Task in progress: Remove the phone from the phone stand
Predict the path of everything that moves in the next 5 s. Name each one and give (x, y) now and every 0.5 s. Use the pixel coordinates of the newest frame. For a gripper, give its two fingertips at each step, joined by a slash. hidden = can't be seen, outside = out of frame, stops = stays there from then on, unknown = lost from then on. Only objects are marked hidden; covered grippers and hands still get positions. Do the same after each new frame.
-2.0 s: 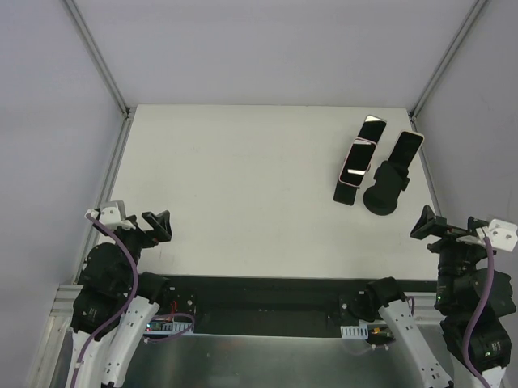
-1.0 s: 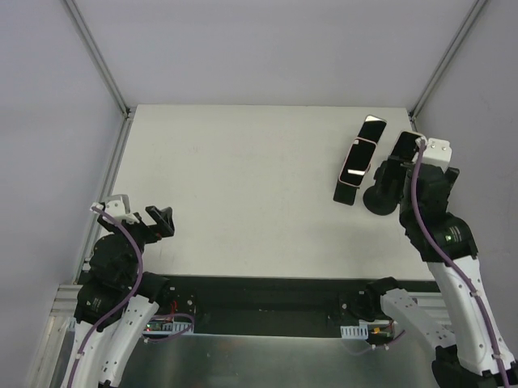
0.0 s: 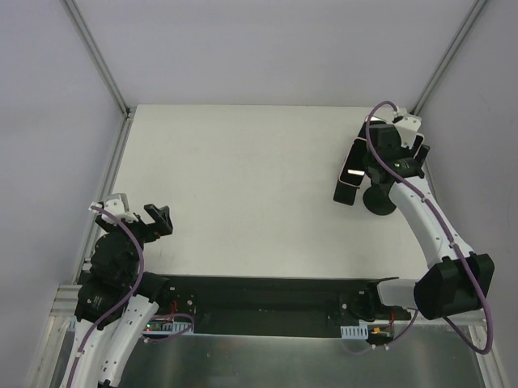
black round-base phone stand: (384, 193) (384, 193) (383, 204) (362, 216) (310, 212) (278, 209) (266, 212) (256, 215) (252, 218) (253, 217) (250, 222)
black phone: (390, 179) (390, 179) (391, 192) (371, 205) (319, 199) (288, 196) (276, 199) (267, 201) (264, 204) (267, 203) (263, 208)
robot's left gripper: (135, 212)/(166, 206) (135, 212)/(167, 206) (135, 212)/(167, 206) (137, 212)/(168, 206) (161, 205)/(191, 209) (208, 195)/(230, 206) (240, 189)/(256, 205) (248, 195)/(261, 209) (258, 205)/(260, 208) (260, 204)/(261, 205) (252, 201)/(263, 211)
robot's right gripper: (384, 159)/(414, 169) (382, 165)/(411, 176) (386, 174)/(411, 182) (375, 194)/(403, 195) (307, 191)/(329, 179) (265, 186)/(280, 169) (257, 195)/(268, 175) (255, 199)/(265, 178) (252, 199)/(263, 180) (254, 193)/(269, 178) (254, 198)/(269, 184)

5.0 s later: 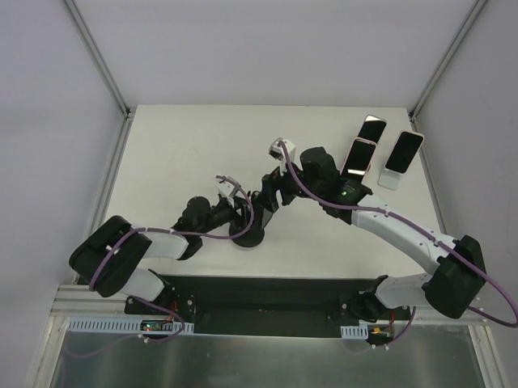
black round-base phone stand: (249, 222) (258, 235) (260, 239) (257, 235) (247, 225) (238, 215) stops
black phone: (263, 209) (271, 219) (271, 223) (268, 218) (257, 206) (245, 195) stops
robot's left gripper: (251, 201)/(263, 212) (241, 201)/(257, 223) (252, 205)/(262, 227) (260, 215)/(262, 221) (242, 201)/(246, 207) (236, 198)/(241, 203) (235, 200)/(240, 204) (234, 200)/(239, 205) (234, 200)/(239, 204) (233, 200)/(239, 204) (228, 195)/(243, 208)
robot's right gripper: (254, 199)/(269, 185) (260, 216)/(265, 194) (259, 221)/(260, 198) (258, 218)/(259, 195) (258, 202)/(269, 178) (252, 186)/(275, 167) (242, 190)/(260, 177) (236, 188)/(247, 179) (236, 185)/(241, 181) stops

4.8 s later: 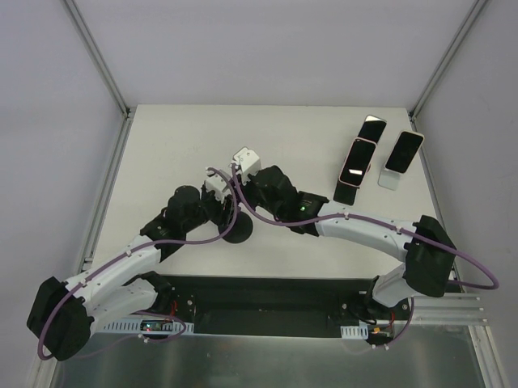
black round-base phone stand: (236, 217) (236, 217) (236, 217) (236, 217) (237, 219) (237, 222) (237, 225) (237, 225) (237, 223) (233, 212) (223, 177)
black phone: (244, 198) (244, 198) (245, 198) (245, 198) (246, 199) (247, 202) (248, 203) (248, 203) hidden hidden (313, 200)
robot's left gripper: (229, 198)/(240, 207) (233, 194)/(246, 206) (239, 199)/(244, 203) (240, 199)/(244, 204) (238, 198)/(243, 202) (240, 201)/(245, 206) (240, 201)/(245, 206) (241, 202)/(246, 206) (242, 202)/(246, 207) (233, 198)/(238, 202) (220, 159)/(226, 162)
robot's right gripper: (239, 185)/(241, 183) (239, 186)/(242, 184) (240, 186)/(242, 184) (239, 185)/(244, 180) (239, 186)/(241, 184) (247, 191)/(249, 189) (250, 189)/(252, 188) (249, 184)/(252, 183) (257, 167)/(260, 166) (277, 165)/(280, 164) (304, 186)/(306, 184)

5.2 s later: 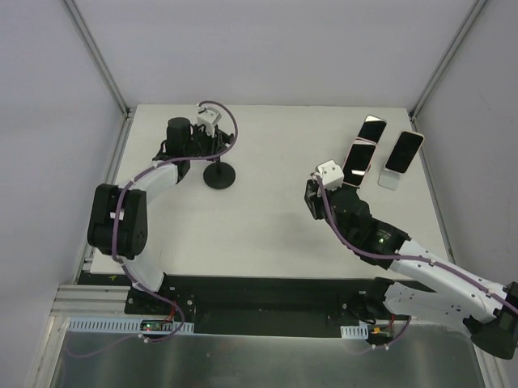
black phone: (313, 200) (314, 204) (309, 203) (301, 206) (297, 213) (305, 207) (309, 201) (282, 195) (214, 192) (183, 197) (179, 204)
robot's left gripper: (222, 142)/(227, 145) (223, 133)/(233, 139) (205, 127)/(228, 140) (236, 171)/(260, 191) (280, 201)/(300, 228) (298, 207)/(303, 215) (301, 209)/(302, 211) (275, 198)/(277, 199) (202, 198)/(203, 198) (183, 198)/(184, 197) (173, 209)/(183, 205)
robot's right gripper: (310, 190)/(313, 189) (312, 194)/(315, 192) (307, 191)/(309, 190) (307, 189)/(310, 189) (304, 193)/(306, 193) (311, 193)/(313, 194) (310, 187)/(321, 196) (310, 174)/(332, 189) (312, 175)/(339, 182) (311, 176)/(340, 179) (312, 175)/(342, 178)

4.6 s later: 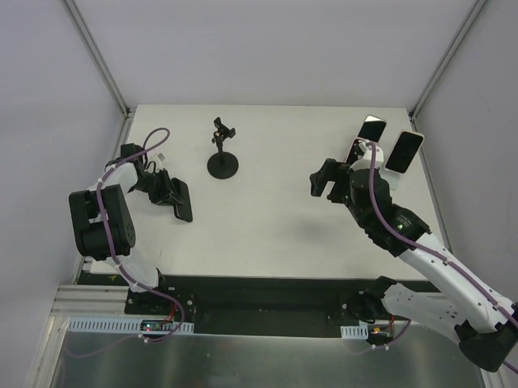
black round-base phone stand: (223, 154) (223, 154) (223, 154) (223, 154) (223, 154) (223, 154) (223, 147) (223, 143) stops
robot's left gripper: (182, 202)/(183, 201) (170, 210)/(182, 205) (161, 209)/(181, 202) (182, 207)/(203, 202) (195, 200)/(217, 194) (208, 184)/(228, 177) (218, 174)/(236, 165) (218, 169)/(237, 159) (194, 171)/(218, 165) (156, 190)/(187, 190) (152, 194)/(183, 193)
robot's right gripper: (313, 175)/(342, 179) (311, 176)/(340, 179) (310, 177)/(339, 179) (307, 178)/(336, 180) (309, 177)/(338, 180) (310, 176)/(339, 179) (316, 177)/(345, 181) (324, 177)/(354, 182) (343, 162)/(374, 169) (346, 157)/(373, 166) (346, 156)/(372, 164)

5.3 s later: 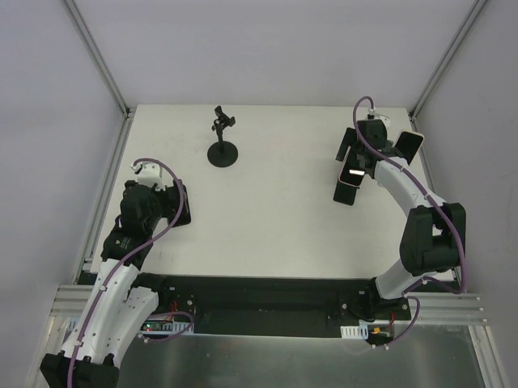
pink-cased phone: (358, 162) (358, 162) (342, 167) (323, 172) (303, 178) (296, 179) (288, 180) (249, 187) (203, 193) (201, 200) (203, 200)
robot's left gripper: (153, 194)/(184, 193) (156, 193)/(186, 194) (167, 191)/(196, 194) (214, 191)/(237, 197) (259, 183)/(279, 193) (273, 192)/(283, 198) (277, 195)/(278, 196) (241, 201)/(243, 202) (201, 209)/(203, 208) (203, 212)/(205, 211) (203, 212)/(209, 208)
robot's right gripper: (344, 156)/(369, 164) (346, 162)/(367, 168) (349, 159)/(372, 164) (322, 165)/(344, 169) (290, 178)/(311, 184) (280, 180)/(299, 187) (275, 178)/(293, 186) (275, 173)/(298, 180) (285, 176)/(310, 181) (291, 176)/(316, 182) (295, 178)/(320, 185)

